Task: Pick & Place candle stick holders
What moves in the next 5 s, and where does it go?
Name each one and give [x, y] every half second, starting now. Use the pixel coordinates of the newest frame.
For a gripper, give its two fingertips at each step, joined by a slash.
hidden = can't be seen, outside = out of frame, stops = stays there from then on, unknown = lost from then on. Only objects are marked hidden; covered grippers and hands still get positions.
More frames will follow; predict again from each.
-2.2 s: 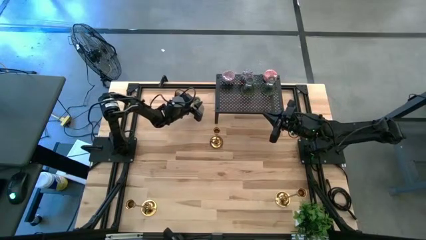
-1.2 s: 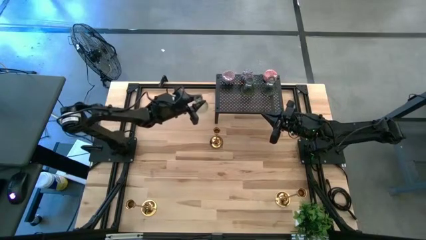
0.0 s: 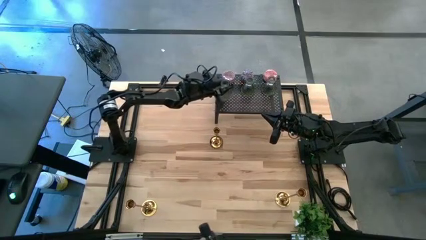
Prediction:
robot's left gripper: [228, 82]/[231, 86] [229, 80]/[232, 85] [231, 81]/[234, 85] [231, 81]/[234, 86] [231, 80]/[234, 86] [231, 81]/[234, 87] [231, 81]/[235, 90] [226, 81]/[230, 91] [226, 99]/[227, 100] [228, 93]/[228, 93] [231, 93]/[231, 93]

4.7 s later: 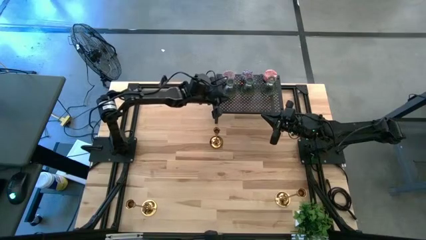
short gold candlestick holder: [216, 139] [216, 139] [216, 139] [216, 139] [216, 139] [216, 139] [216, 139] [216, 139] [220, 139] [231, 125] [243, 99]
robot's left gripper: [229, 98]/[229, 98] [231, 92]/[231, 92] [232, 90]/[232, 90] [232, 86]/[232, 86] [231, 96]/[231, 96] [216, 113]/[216, 113] [192, 122]/[192, 122] [190, 125]/[190, 125] stops
robot's right gripper: [261, 115]/[261, 114] [261, 114]/[261, 114] [261, 114]/[261, 114] [261, 114]/[261, 114] [260, 116]/[260, 116] [254, 129]/[254, 129] [231, 140]/[231, 140] [213, 140]/[217, 132] [211, 137]/[212, 135] [230, 118]/[231, 117] [239, 93]/[241, 92]

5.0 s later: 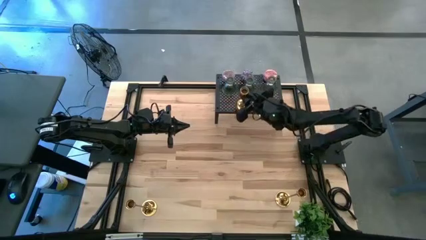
short gold candlestick holder: [243, 99] [248, 95] stops
robot's left gripper: [190, 125]/[190, 125] [190, 125]/[190, 125] [190, 125]/[190, 125] [190, 125]/[190, 125] [190, 125]/[190, 125] [190, 125]/[190, 125] [190, 127]/[190, 127] [189, 135]/[189, 135] [170, 159]/[170, 159] [135, 181]/[135, 181] [131, 202]/[131, 203]
robot's right gripper: [239, 93]/[241, 92] [245, 89]/[246, 89] [248, 87]/[250, 86] [248, 89]/[250, 87] [248, 88]/[255, 84] [253, 101]/[257, 98] [255, 145]/[255, 145] [261, 149]/[261, 149] [252, 153]/[252, 153] stops

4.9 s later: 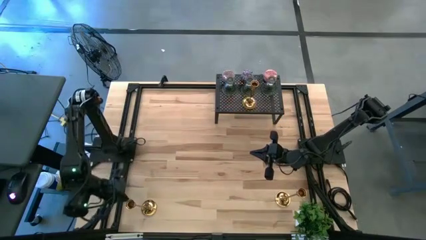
tall gold candlestick holder: [142, 207] [142, 207] [142, 207] [153, 198] [189, 185] [216, 161] [226, 135] [231, 128] [232, 105] [228, 89] [230, 90]
robot's left gripper: [129, 201]/[129, 201] [137, 203]/[134, 212] [142, 198]/[139, 208] [147, 198]/[147, 200] [190, 184]/[190, 186] [220, 158]/[220, 160] [229, 130]/[229, 132] [233, 120]/[233, 122] [236, 95]/[236, 97] [232, 77]/[232, 78] [233, 78]/[234, 80]

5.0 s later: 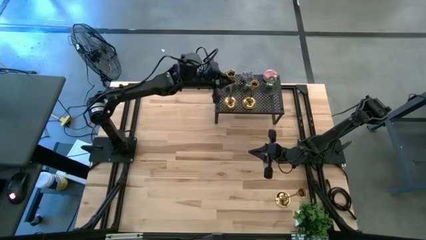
tall gold candlestick holder: [290, 197] [290, 197] [290, 197] [290, 197] [290, 197] [290, 197] [290, 197] [290, 197] [290, 197] [290, 197] [274, 197]
robot's left gripper: [233, 78]/[234, 80] [233, 78]/[234, 81] [231, 75]/[233, 82] [215, 110]/[215, 113] [207, 143]/[207, 144] [205, 145]/[205, 146] stops
robot's right gripper: [248, 152]/[248, 152] [248, 152]/[248, 152] [248, 152]/[248, 152] [248, 153]/[248, 152] [262, 157]/[262, 157] [277, 214]/[277, 214] [303, 213]/[306, 212] [296, 210]/[308, 203] [294, 191]/[304, 185] [295, 194]/[300, 190] [282, 189]/[286, 185]

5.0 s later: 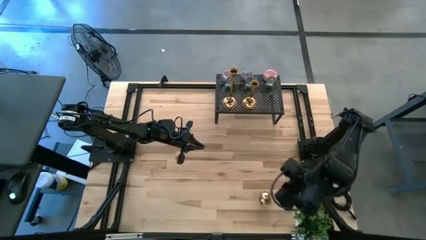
tall gold candlestick holder: [274, 197] hidden hidden hidden [264, 140] [264, 140] [264, 140] [264, 140] [263, 140] [263, 140] [257, 136]
robot's right gripper: [282, 189]/[286, 185] [266, 150]/[269, 145] [262, 130]/[266, 125] [263, 135]/[267, 130] [259, 131]/[266, 121] [268, 151]/[269, 149] [263, 172]/[264, 171] [259, 161]/[261, 157] [262, 149]/[269, 143] [258, 138]/[264, 134] [255, 137]/[256, 136]

